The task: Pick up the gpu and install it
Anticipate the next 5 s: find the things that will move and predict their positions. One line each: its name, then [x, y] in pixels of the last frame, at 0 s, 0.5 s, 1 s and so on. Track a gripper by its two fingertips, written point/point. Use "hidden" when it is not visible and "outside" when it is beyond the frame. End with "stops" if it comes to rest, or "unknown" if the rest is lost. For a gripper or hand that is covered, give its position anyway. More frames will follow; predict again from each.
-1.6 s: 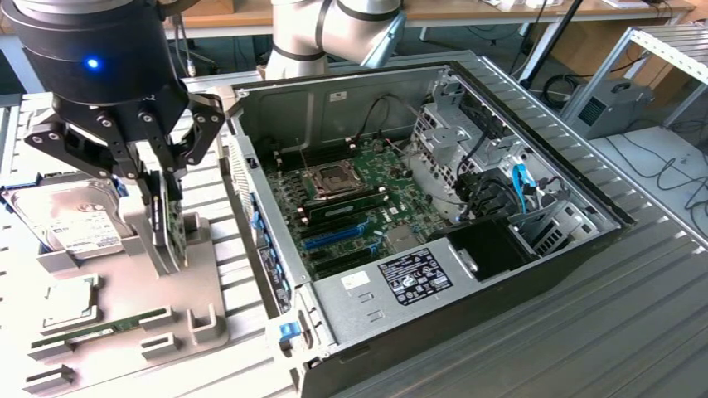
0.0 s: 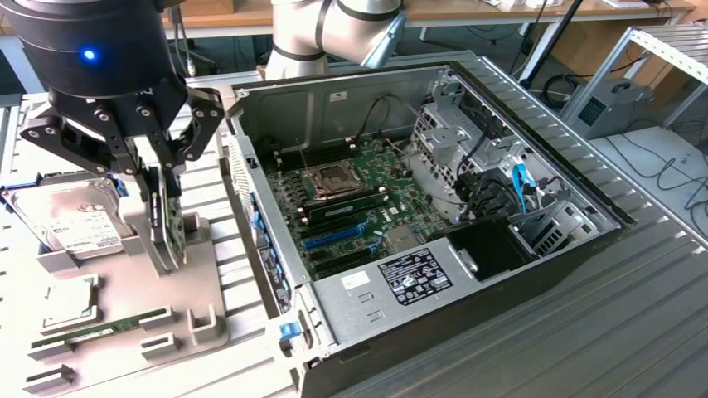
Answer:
gripper: [175, 192]/[155, 195] [174, 190]/[155, 194] [174, 189]/[154, 192] [173, 187]/[153, 191] [173, 186]/[153, 190] [172, 185]/[152, 188] [172, 183]/[152, 187] [171, 182]/[151, 185] stops

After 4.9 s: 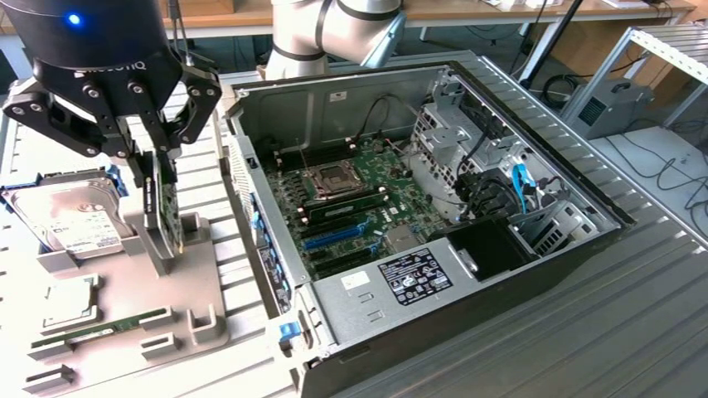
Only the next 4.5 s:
green graphics card: [163, 208] [162, 207] [162, 205] [161, 204] [161, 204] [163, 198] [166, 192] [174, 190] [182, 187] [190, 185]
gripper: [170, 178]/[150, 182] [170, 177]/[149, 180] [169, 176]/[149, 179] [169, 175]/[148, 178] [169, 174]/[148, 177] [167, 168]/[145, 172] [178, 164]/[157, 167] [194, 161]/[174, 164] stops

